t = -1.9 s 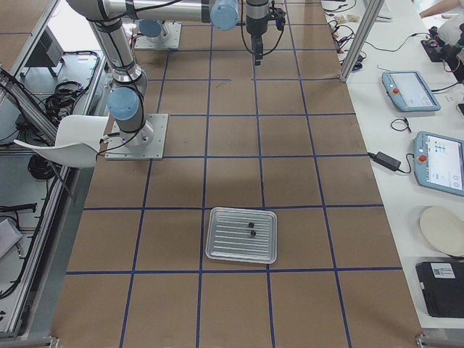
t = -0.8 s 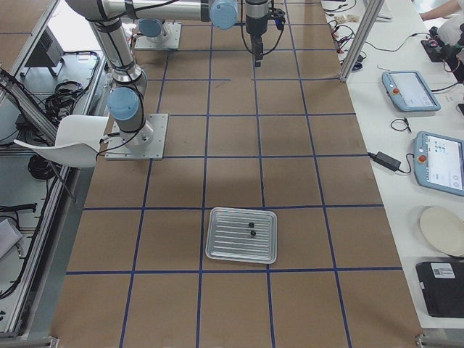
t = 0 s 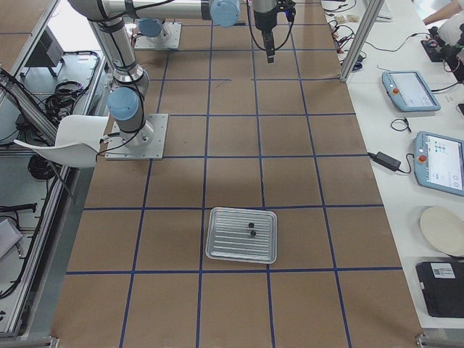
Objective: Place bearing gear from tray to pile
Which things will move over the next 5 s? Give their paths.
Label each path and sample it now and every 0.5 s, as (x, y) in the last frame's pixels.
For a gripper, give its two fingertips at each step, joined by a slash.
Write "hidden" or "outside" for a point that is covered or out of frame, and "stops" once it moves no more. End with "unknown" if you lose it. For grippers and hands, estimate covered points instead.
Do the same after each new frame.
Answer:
robot's right gripper: (268, 49)/(271, 63) (273, 79)/(277, 96) (265, 131)/(271, 150) (252, 184)/(260, 206) (250, 212)/(256, 234) (252, 215)/(252, 237) (254, 217)/(249, 239) (258, 223)/(251, 244) (258, 224)/(251, 244) (259, 227)/(254, 243) (259, 228)/(254, 242)

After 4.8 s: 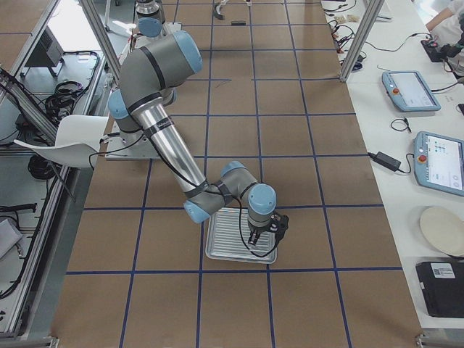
small black bearing gear: hidden hidden hidden hidden hidden (262, 189) (254, 147) (244, 104) (233, 75) (233, 75) hidden
robot's left gripper: outside/(248, 2) outside/(249, 1) outside/(249, 1) outside/(249, 1) outside/(249, 1) outside/(249, 1) outside/(248, 3) outside/(248, 3) outside/(248, 2) outside/(245, 5) (243, 6)/(243, 15)
robot's right gripper: (259, 228)/(254, 242) (258, 228)/(254, 241) (256, 228)/(252, 239) (255, 228)/(253, 236) (256, 229)/(254, 234) (263, 199)/(261, 204) (260, 138)/(258, 142) (244, 96)/(243, 100) (234, 73)/(234, 76) (235, 70)/(235, 75) (251, 69)/(252, 82)

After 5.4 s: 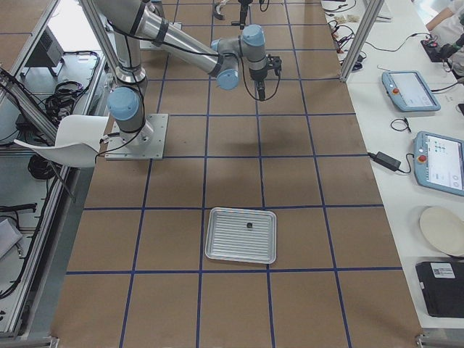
small black bearing gear: hidden hidden (233, 75) (233, 75) (233, 75) (236, 70) (241, 62) (247, 50) (259, 17) hidden hidden
robot's left gripper: (243, 20)/(242, 29) (242, 41)/(240, 51) (238, 57)/(236, 67) (236, 66)/(233, 75) (234, 70)/(232, 75) (233, 72)/(231, 76) (235, 71)/(234, 73) (248, 46)/(248, 49) (258, 14)/(257, 17) (250, 0)/(250, 2) (243, 3)/(242, 5)
robot's right gripper: (260, 86)/(262, 100) (262, 129)/(265, 146) (248, 174)/(251, 194) (248, 198)/(253, 219) (250, 209)/(257, 228) (249, 214)/(256, 231) (249, 216)/(254, 232) (249, 218)/(253, 231) (249, 220)/(252, 229) stops

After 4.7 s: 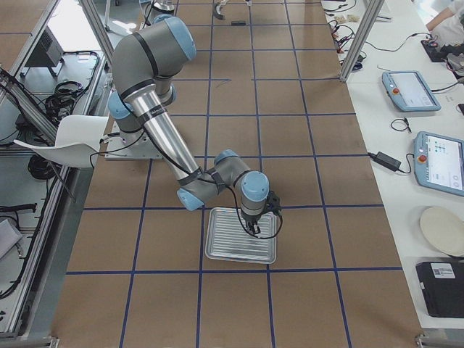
small black bearing gear: hidden (265, 204) (268, 172) (269, 123) (259, 89) (251, 81) (243, 73) stops
robot's left gripper: outside/(246, 2) (241, 6)/(241, 8) (237, 11)/(236, 13) (236, 11)/(235, 13) (238, 5)/(237, 12) outside/(245, 6) outside/(250, 6) (252, 4)/(251, 13) (250, 20)/(250, 29) (247, 42)/(248, 52) (243, 57)/(242, 66)
robot's right gripper: (248, 223)/(250, 229) (252, 214)/(254, 219) (267, 166)/(269, 170) (267, 119)/(268, 123) (256, 83)/(255, 87) (244, 68)/(243, 71) (240, 68)/(240, 71) (252, 61)/(251, 72) (259, 63)/(260, 78) (254, 52)/(257, 66) (255, 55)/(258, 69)

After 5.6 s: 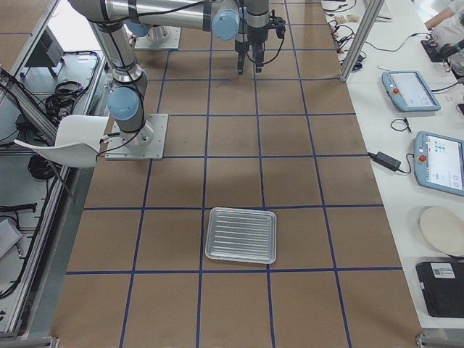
robot's left gripper: (242, 64)/(240, 73) (243, 67)/(242, 75) (242, 71)/(242, 74) (243, 68)/(242, 71) (249, 56)/(248, 58) (254, 28)/(254, 31) (249, 11)/(249, 13) (240, 3)/(240, 4) (236, 8)/(236, 10) stops

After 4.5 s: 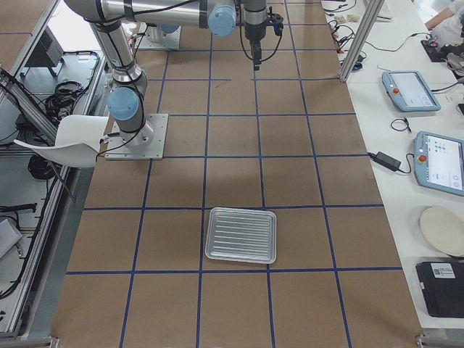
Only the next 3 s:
robot's left gripper: (236, 10)/(236, 11) (236, 10)/(236, 12) (237, 6)/(236, 12) outside/(243, 6) outside/(248, 1) outside/(245, 2) outside/(237, 2)

